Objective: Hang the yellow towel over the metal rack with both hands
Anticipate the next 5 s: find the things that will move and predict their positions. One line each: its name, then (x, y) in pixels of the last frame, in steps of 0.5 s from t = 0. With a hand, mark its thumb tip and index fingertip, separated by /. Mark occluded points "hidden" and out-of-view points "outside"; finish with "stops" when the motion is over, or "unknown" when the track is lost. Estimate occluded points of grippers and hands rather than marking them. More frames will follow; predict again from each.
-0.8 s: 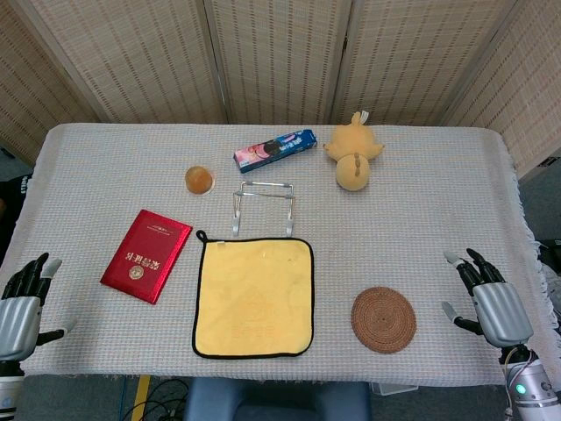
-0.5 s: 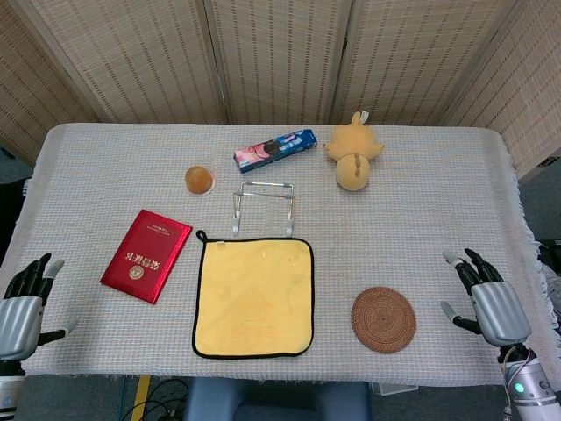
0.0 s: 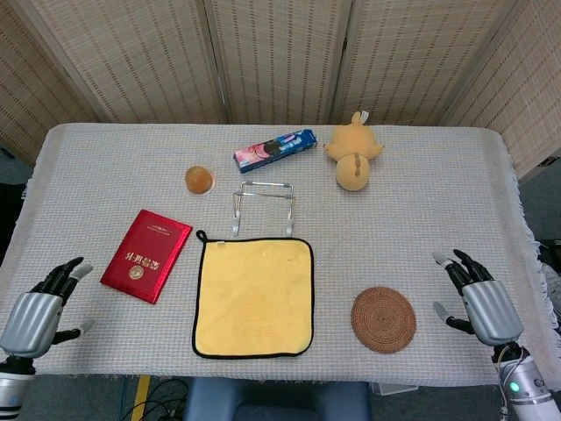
left robot hand: (92, 322)/(91, 267) (131, 334)/(142, 299) (168, 355)/(182, 328) (191, 361)/(206, 339) (199, 360)/(213, 339) (204, 358)/(216, 338) (208, 353)/(215, 339) (209, 350)/(213, 341) (207, 352)/(211, 341) stops
right robot hand: (435, 303)/(434, 254) (410, 310)/(400, 262) (395, 315)/(378, 270) (394, 315)/(376, 270) (397, 314)/(380, 269) (389, 320)/(370, 276) (378, 325)/(357, 281) (359, 335)/(335, 297) (330, 352)/(308, 325) (317, 353)/(300, 333) (305, 350)/(292, 336)

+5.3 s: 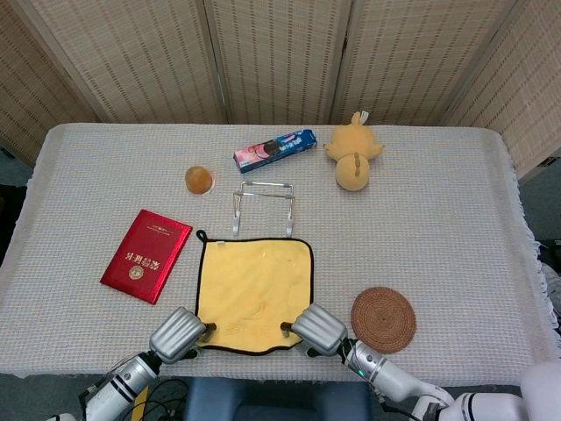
yellow towel with black backing: (254, 294) (254, 284) (252, 262) (247, 236) (252, 215) (255, 204) (257, 199) (256, 195) (256, 202) (257, 214) (257, 214)
left robot hand: (202, 348)/(206, 339) (199, 327)/(205, 317) (198, 274)/(202, 262) (197, 223)/(198, 210) (207, 191)/(205, 179) (218, 171)/(215, 160) (222, 161)/(218, 151) (218, 155)/(215, 145) (221, 159)/(217, 132) (221, 171)/(216, 115) (192, 184)/(182, 126)
right robot hand: (297, 346)/(286, 335) (289, 328)/(280, 320) (286, 284)/(278, 274) (285, 235)/(281, 223) (289, 208)/(287, 196) (293, 189)/(292, 177) (294, 176)/(293, 165) (289, 169)/(287, 158) (288, 168)/(283, 141) (295, 175)/(283, 122) (308, 190)/(293, 137)

